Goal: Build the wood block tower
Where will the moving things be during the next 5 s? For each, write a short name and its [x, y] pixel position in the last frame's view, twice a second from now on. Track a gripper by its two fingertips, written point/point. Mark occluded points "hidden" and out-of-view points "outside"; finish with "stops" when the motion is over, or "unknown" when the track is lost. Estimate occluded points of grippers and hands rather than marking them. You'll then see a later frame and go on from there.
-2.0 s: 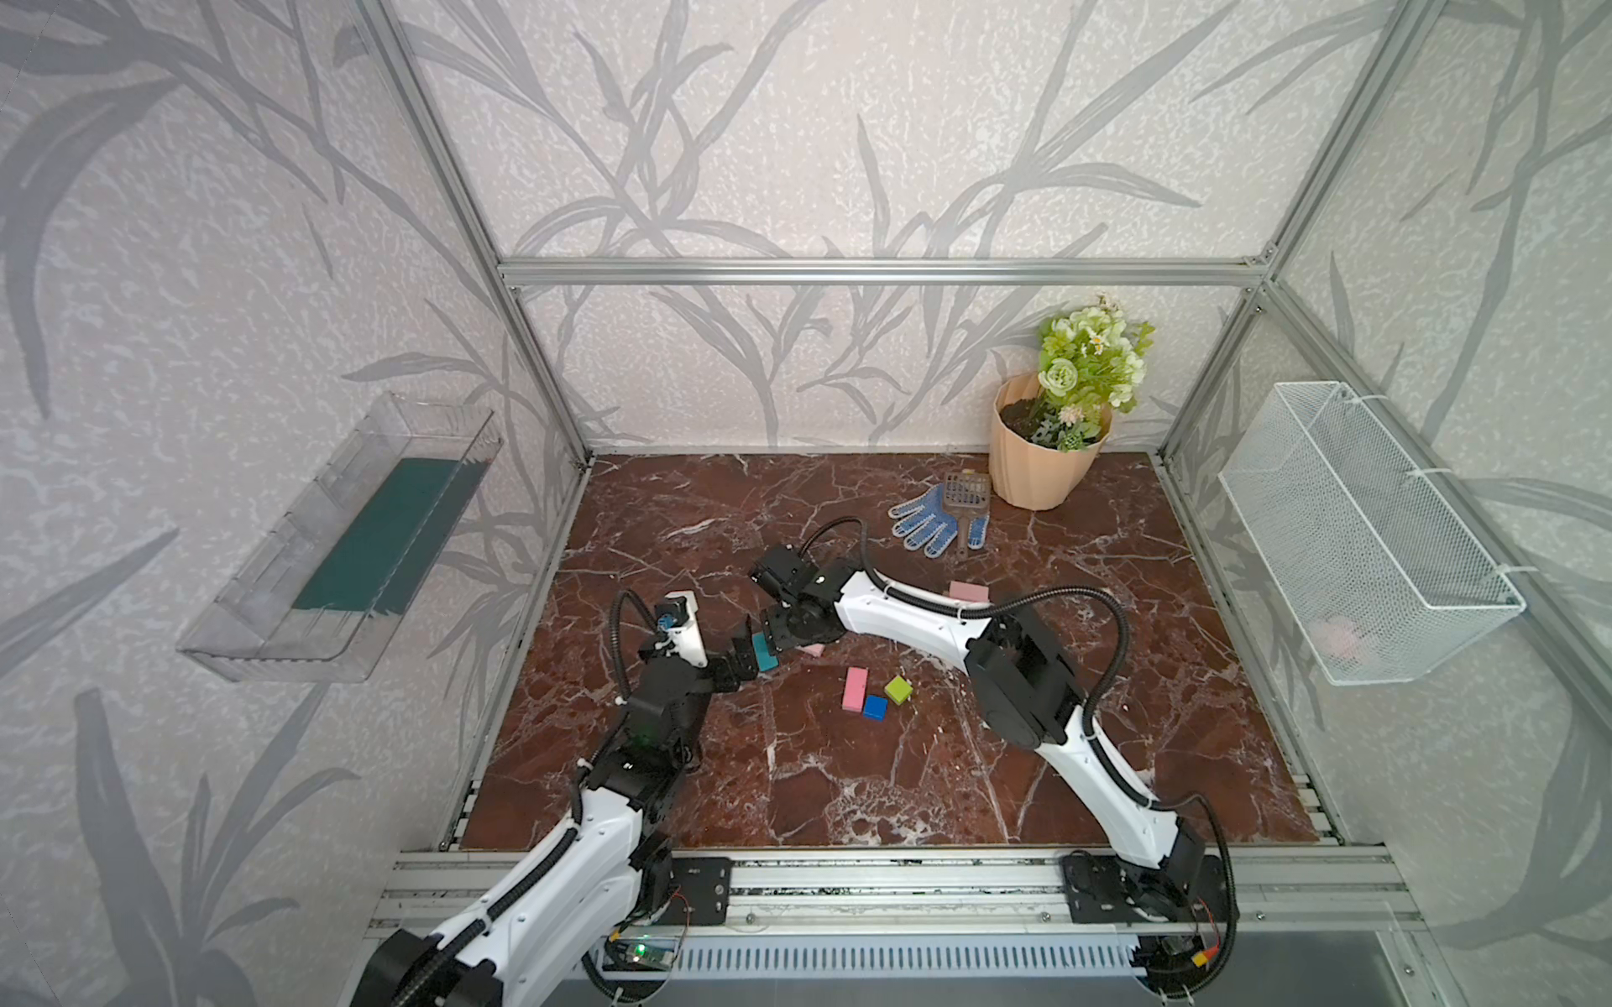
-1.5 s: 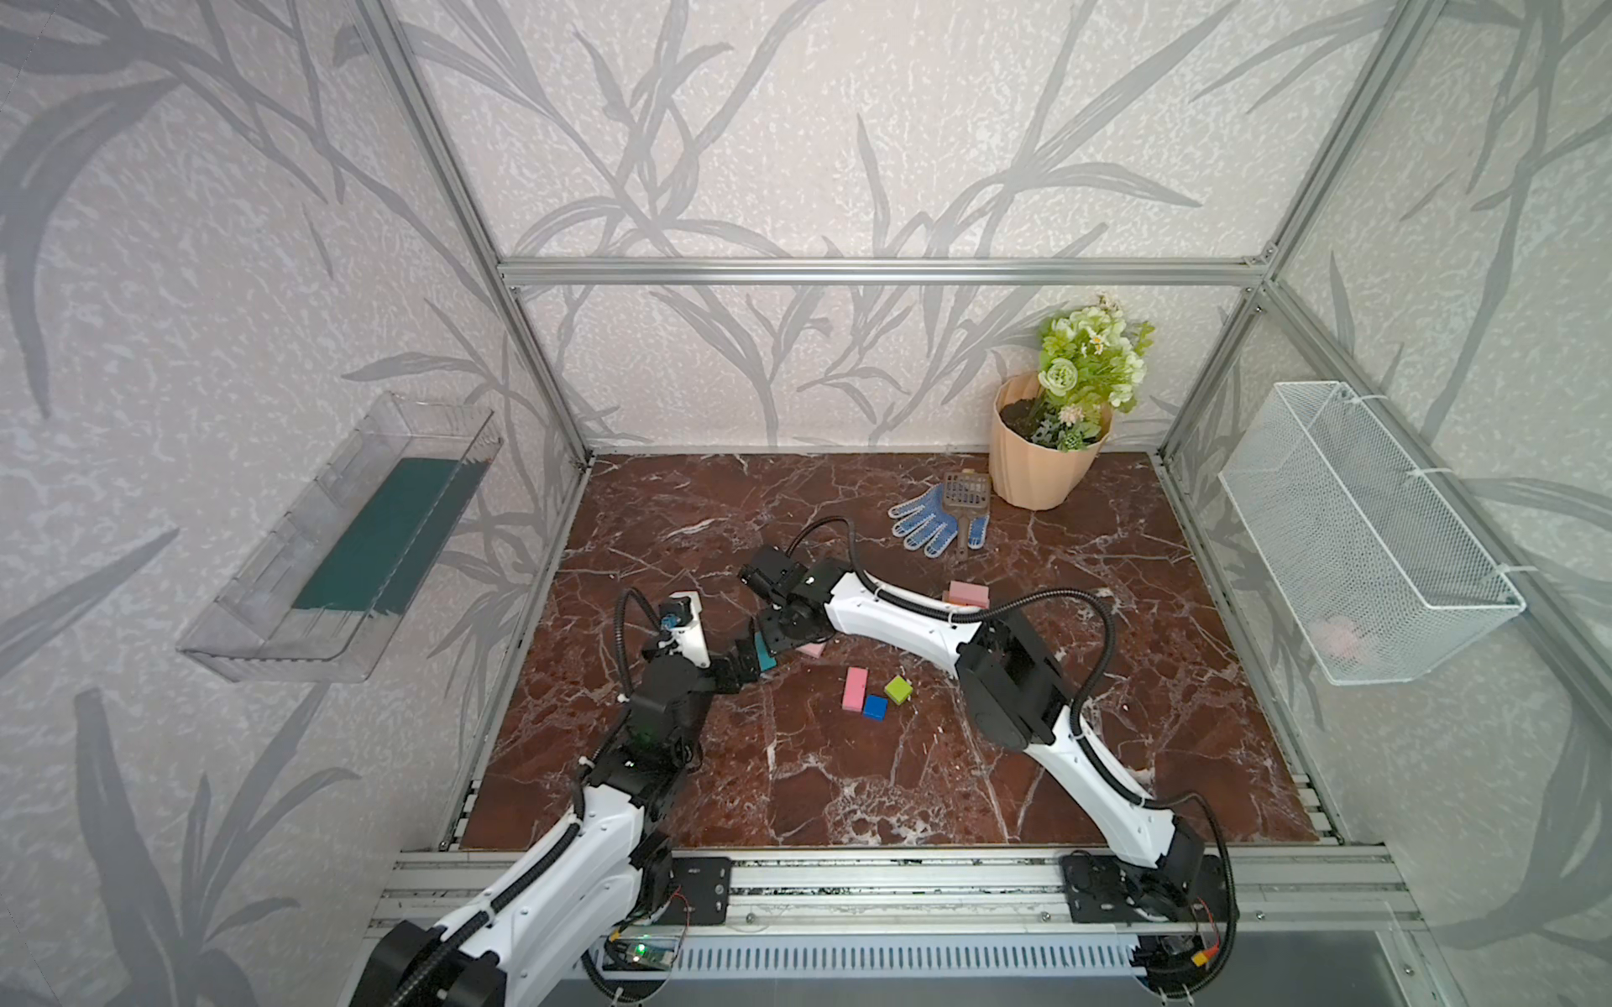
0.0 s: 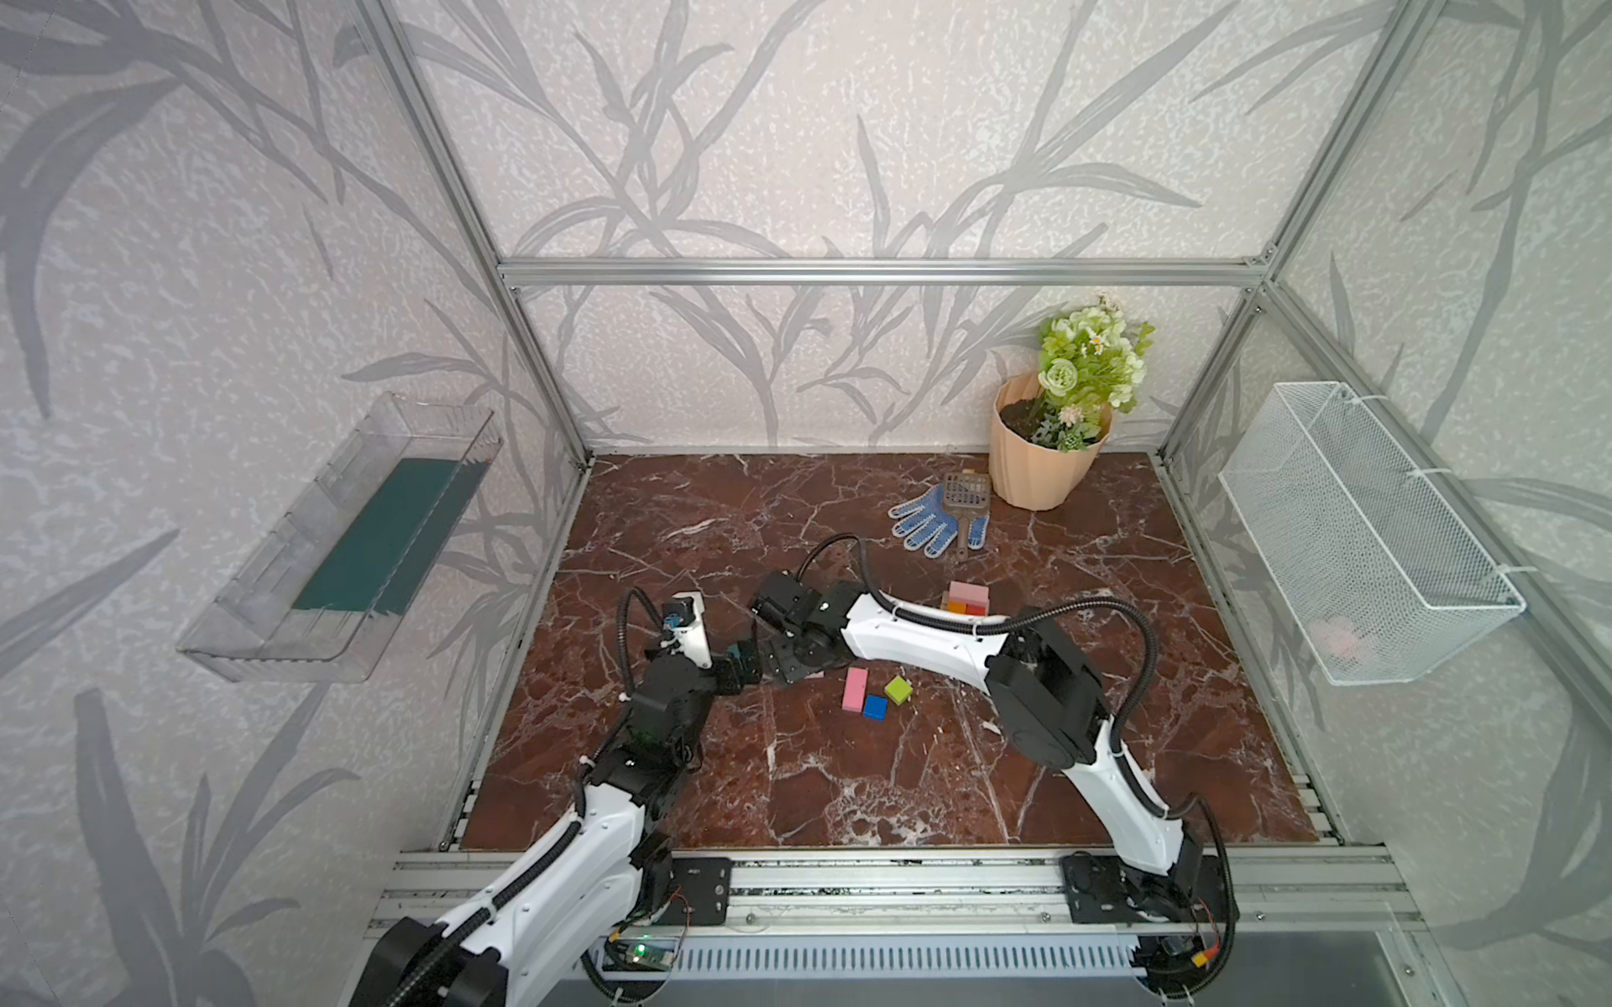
left gripper: [688, 617]/[756, 622] [688, 617]/[756, 622] [688, 617]/[756, 622] [688, 617]/[756, 622] [690, 617]/[758, 623] [703, 618]/[771, 629] [751, 624]/[815, 650] [788, 629]/[844, 660] stops
right gripper: [786, 682]/[814, 660] [788, 692]/[816, 670] [779, 695]/[801, 674] [778, 693]/[796, 675] [821, 667]/[838, 648] [876, 641]/[891, 621] [928, 635]/[939, 614] [953, 626]/[963, 603] stops

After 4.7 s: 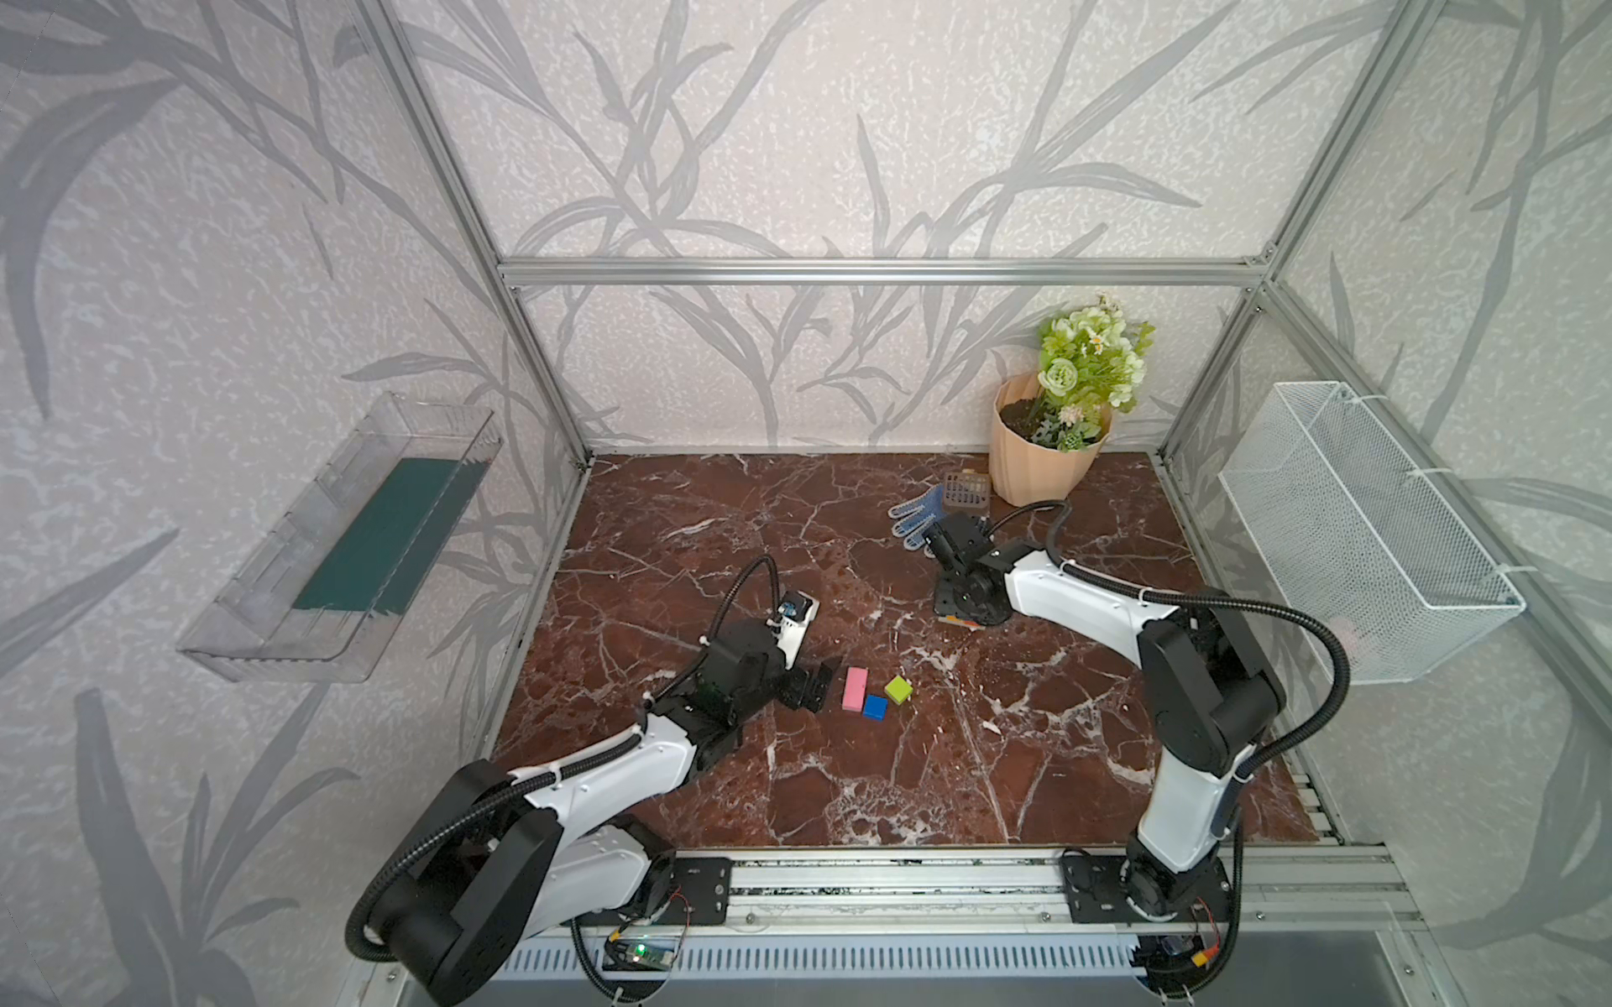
left gripper: [788, 629]/[841, 660] [788, 629]/[841, 660] [788, 629]/[841, 660] [788, 629]/[841, 660] [788, 629]/[841, 660] [788, 629]/[841, 660] [788, 629]/[841, 660] [784, 628]/[838, 657] [762, 623]/[823, 644] [739, 617]/[806, 632] [728, 614]/[795, 626]
right gripper: [950, 617]/[960, 594] [950, 615]/[960, 593] [950, 616]/[960, 593] [951, 621]/[961, 596] [952, 624]/[962, 599] [951, 623]/[962, 596] [950, 622]/[962, 593] [948, 627]/[961, 596] [940, 652]/[955, 617] [921, 684]/[934, 646] [898, 708]/[905, 673]

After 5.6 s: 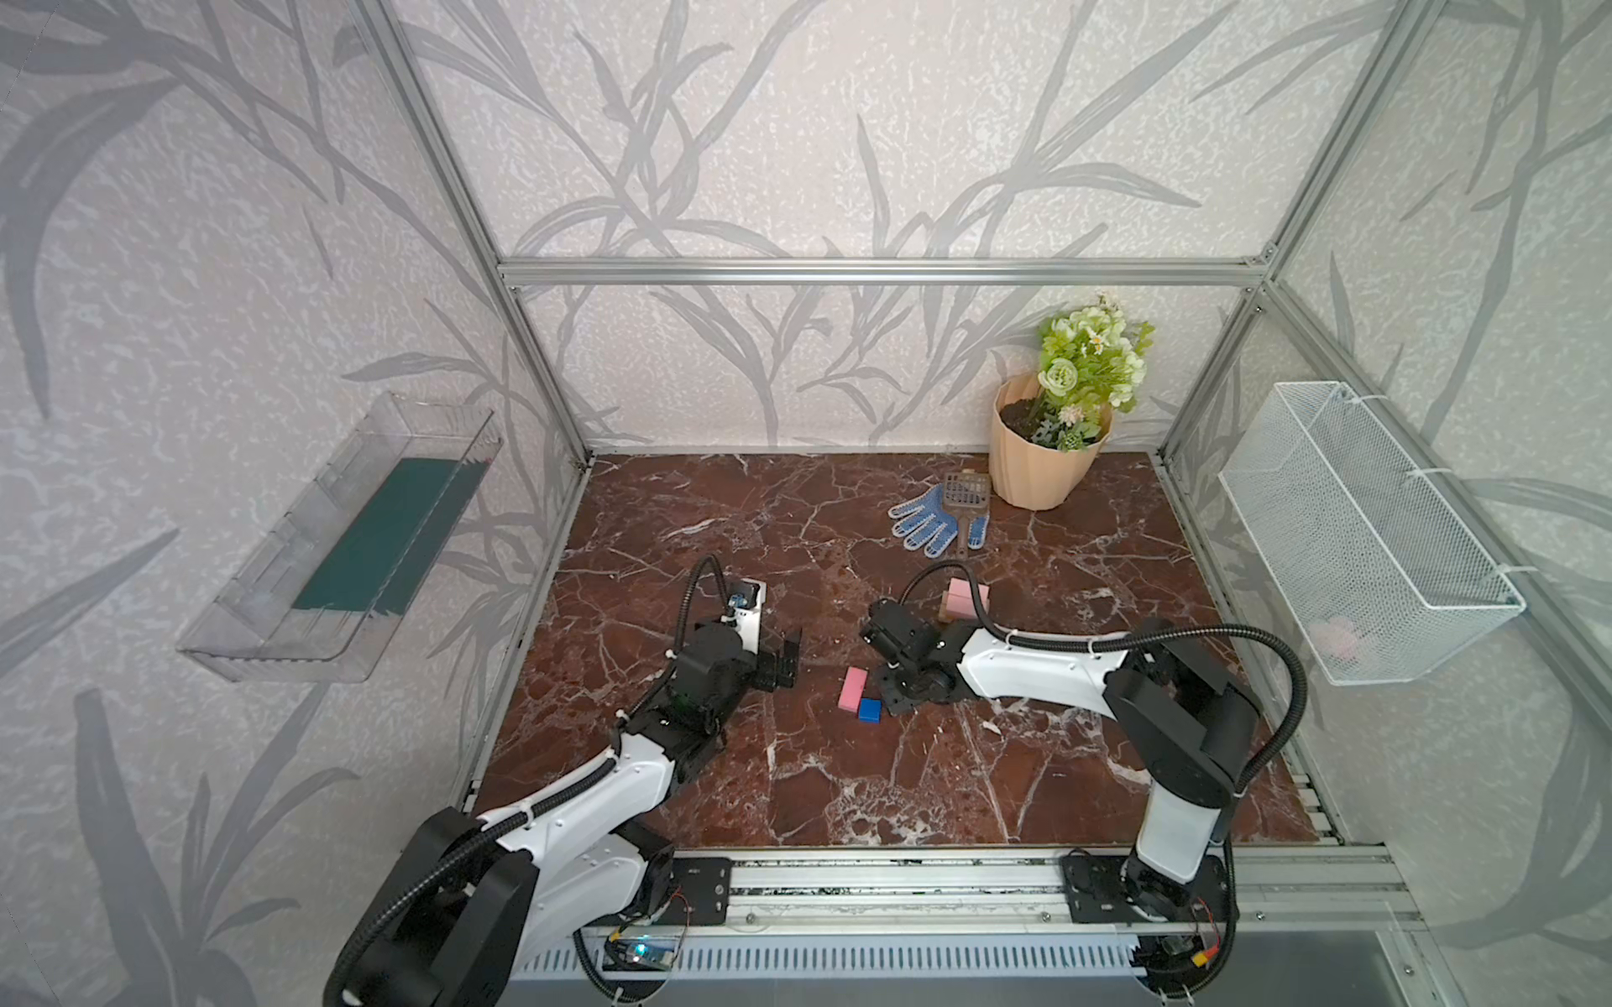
right gripper: [889, 702]/[902, 675] [884, 707]/[897, 685] [879, 717]/[892, 695] [927, 663]/[940, 640] [950, 610]/[968, 604] [953, 586]/[977, 593] stops

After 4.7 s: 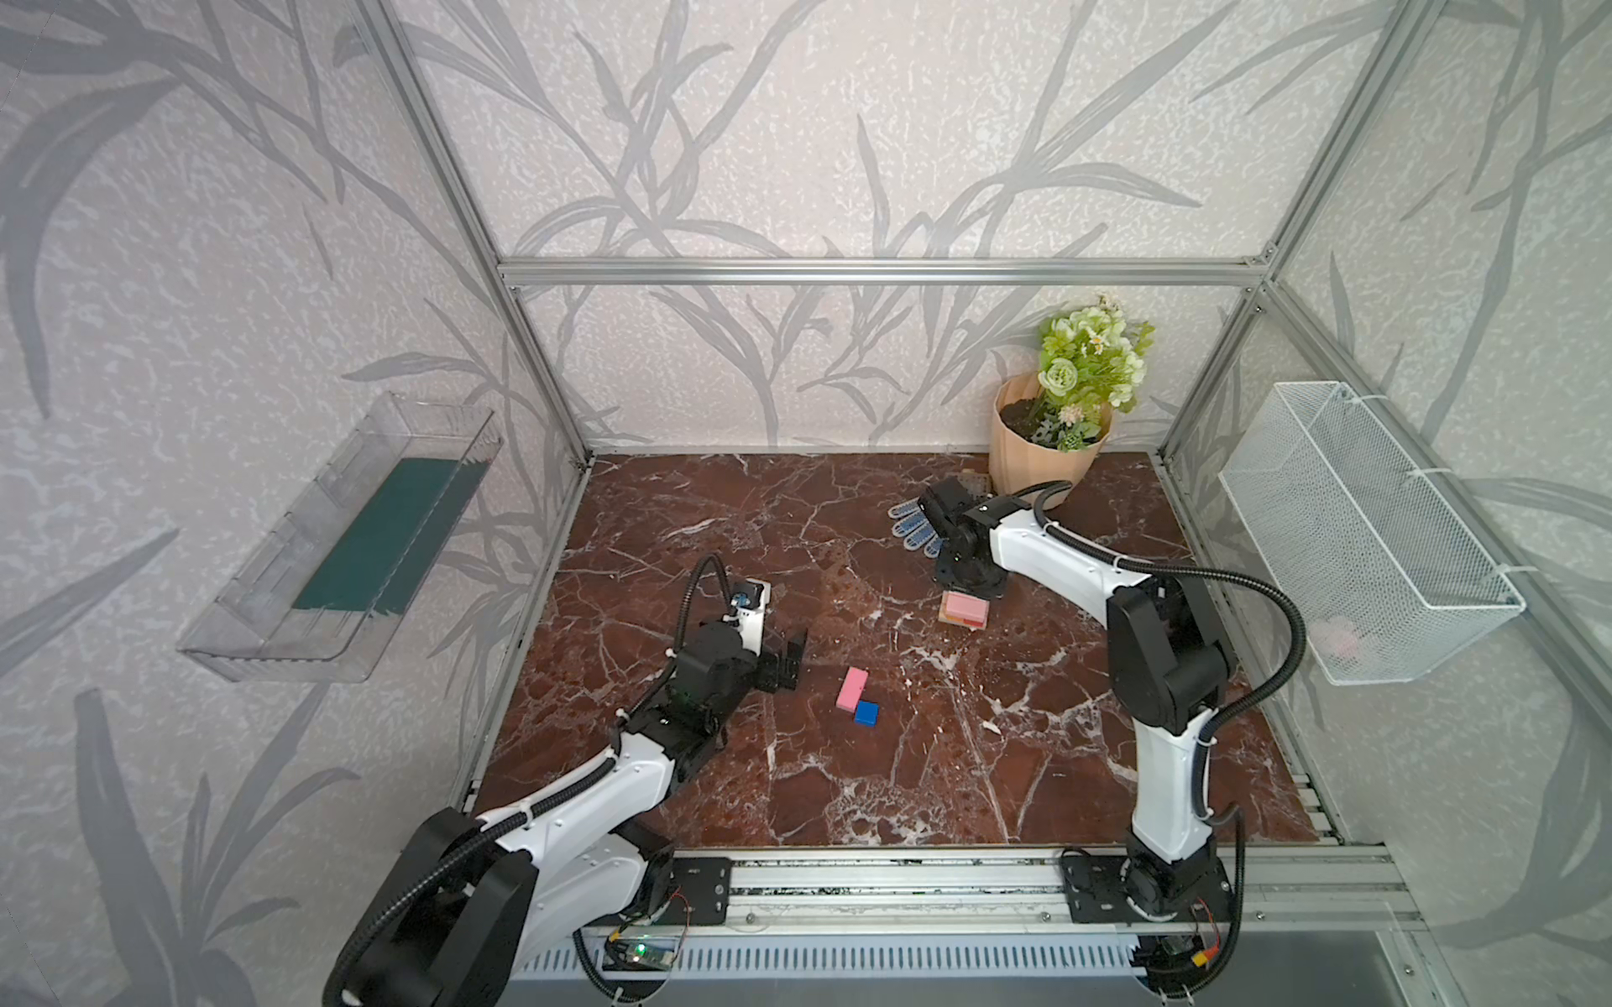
left gripper: [741, 614]/[806, 632] [741, 614]/[808, 632] [742, 614]/[809, 632] [743, 614]/[809, 632] [743, 614]/[809, 632] [743, 614]/[809, 632] [743, 614]/[809, 632] [743, 614]/[809, 632] [727, 614]/[799, 625] [697, 613]/[782, 613] [678, 611]/[770, 605]
right gripper: [955, 587]/[980, 594] [955, 587]/[980, 594] [957, 587]/[982, 594] [957, 587]/[982, 594] [957, 587]/[982, 594] [957, 587]/[982, 594] [953, 588]/[987, 596] [950, 589]/[996, 599] [938, 611]/[983, 618] [912, 652]/[952, 654] [877, 687]/[916, 686]

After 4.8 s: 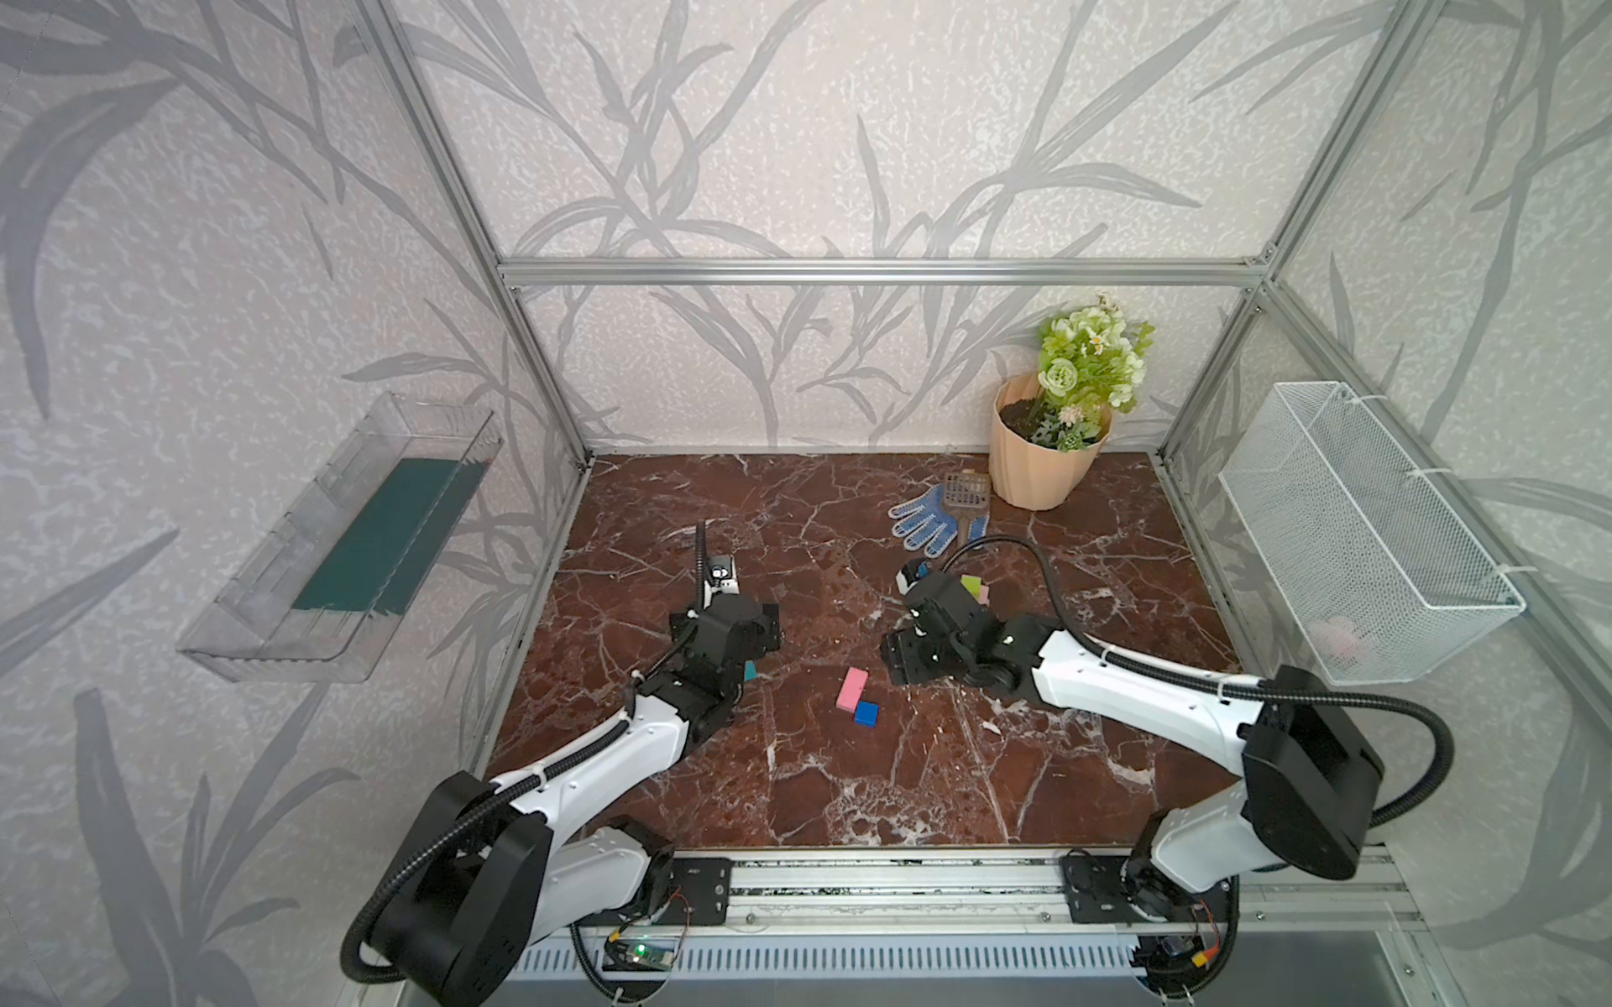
left gripper: [678, 612]/[771, 604] [678, 609]/[768, 607] [693, 612]/[768, 619] [710, 612]/[781, 619] [718, 612]/[786, 622] stops
right gripper: [894, 680]/[932, 677] [844, 702]/[884, 705] [851, 740]/[894, 738] [851, 745]/[894, 743] [859, 743]/[892, 743] [859, 734]/[889, 735] [859, 725]/[886, 727] [880, 699]/[905, 703] [933, 648]/[956, 654] [950, 621]/[973, 628] [944, 615]/[966, 623]

